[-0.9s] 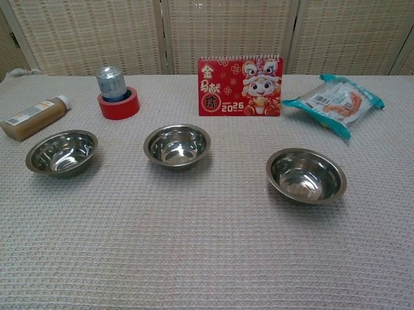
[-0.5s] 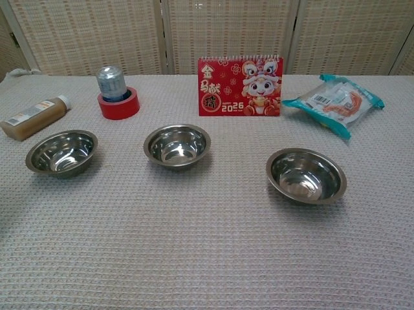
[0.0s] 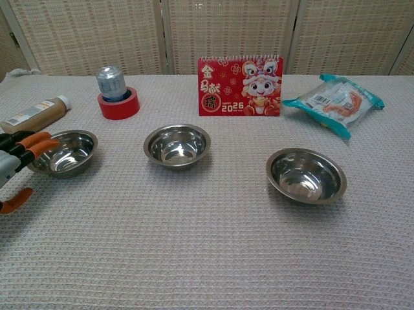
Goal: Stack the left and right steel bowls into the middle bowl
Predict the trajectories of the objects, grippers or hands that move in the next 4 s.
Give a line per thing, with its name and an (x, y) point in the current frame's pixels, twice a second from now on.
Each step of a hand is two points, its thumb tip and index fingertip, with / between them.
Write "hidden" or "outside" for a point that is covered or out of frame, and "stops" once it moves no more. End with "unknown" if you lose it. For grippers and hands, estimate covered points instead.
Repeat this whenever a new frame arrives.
steel bowl: (63, 154) (61, 152) (106, 116) (168, 136) (175, 143) (179, 145) stops
steel bowl: (306, 176) (306, 176) (306, 176) (306, 176) (306, 176) (306, 176) (283, 170) (206, 130) (180, 138)
left robot hand: (32, 190)/(59, 143) (48, 172)/(49, 166) (92, 139)/(93, 133) (139, 154)/(145, 144) (89, 167)/(111, 125) (28, 166)/(46, 109) outside outside outside
right robot hand: outside outside outside outside (413, 194)/(387, 134) (353, 209)/(331, 170) (295, 199)/(287, 184) (223, 153)/(220, 141) (191, 153)/(179, 134)

